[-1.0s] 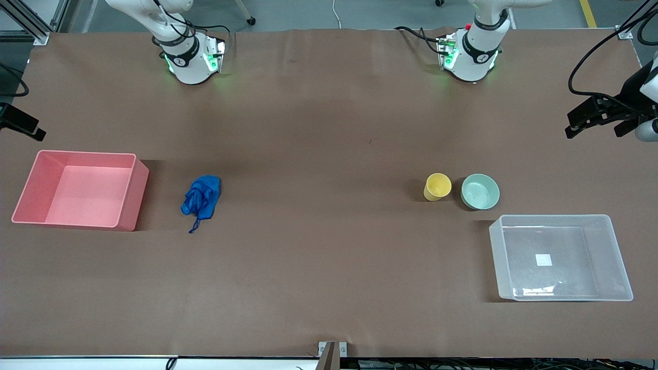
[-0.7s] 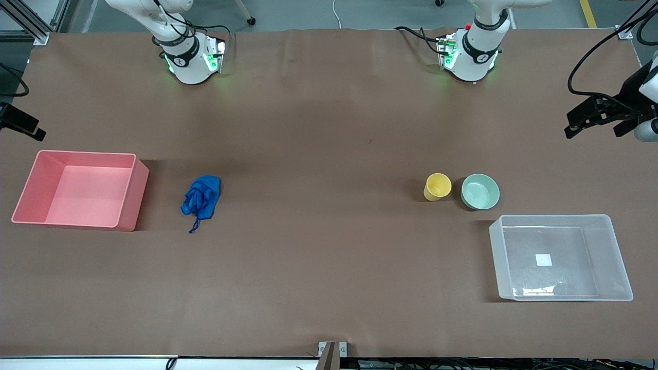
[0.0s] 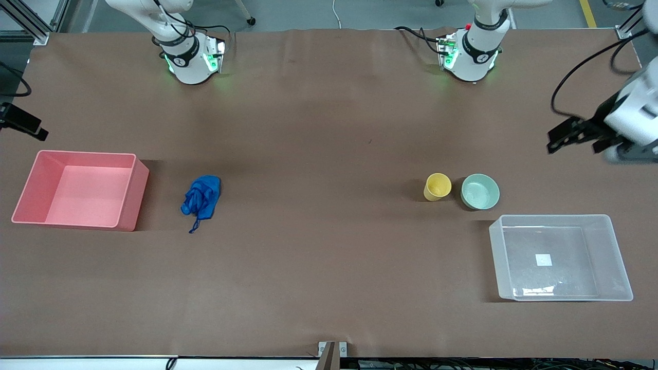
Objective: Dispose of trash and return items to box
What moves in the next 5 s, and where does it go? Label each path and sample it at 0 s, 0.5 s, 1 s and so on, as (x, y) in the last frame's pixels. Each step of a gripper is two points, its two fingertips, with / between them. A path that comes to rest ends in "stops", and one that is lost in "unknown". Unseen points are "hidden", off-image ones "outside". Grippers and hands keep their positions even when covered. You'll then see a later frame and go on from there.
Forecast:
crumpled blue cloth: (202, 198) (202, 198) (202, 198) (199, 196) (195, 194) (192, 191) (81, 174) (84, 179) (103, 189) stops
green bowl: (480, 191) (480, 191) (480, 191) (489, 189) (499, 186) (508, 184) (535, 233) (541, 254) (533, 259) stops
robot's left gripper: (551, 149)/(593, 149) (513, 180)/(544, 179) (489, 189)/(516, 188) (485, 192)/(503, 191) (496, 191)/(497, 191) (524, 187)/(525, 187) (552, 234)/(553, 234) (557, 256)/(558, 256) (545, 261)/(557, 261) (553, 253)/(586, 254) (491, 201)/(521, 206)
robot's right gripper: (1, 129)/(44, 136) (105, 164)/(140, 173) (174, 195)/(201, 202) (180, 199)/(204, 206) (195, 200)/(204, 202) (187, 194)/(192, 195) (79, 181)/(85, 180) (76, 183)/(80, 182) (83, 192)/(100, 191) (53, 191)/(86, 193) (59, 159)/(97, 167)

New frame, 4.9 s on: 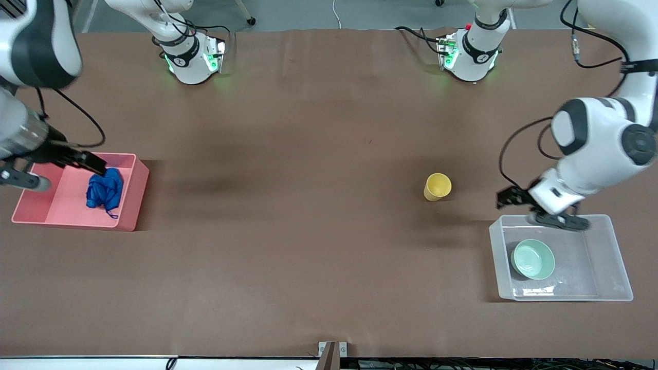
yellow cup: (437, 187) (437, 187) (437, 187) (462, 199) (493, 213) (532, 241) (540, 257) stops
robot's left gripper: (499, 206)/(529, 211) (454, 182)/(481, 189) (441, 185)/(456, 190) (447, 192)/(448, 192) (490, 212)/(491, 212) (551, 246)/(552, 246) (549, 257)/(552, 257) (560, 263)/(587, 263) (563, 214)/(600, 214) (581, 158)/(624, 157) (588, 139)/(634, 138)
robot's right gripper: (65, 165)/(102, 172) (9, 123)/(46, 134) (14, 130)/(53, 137) (7, 130)/(50, 136) stops

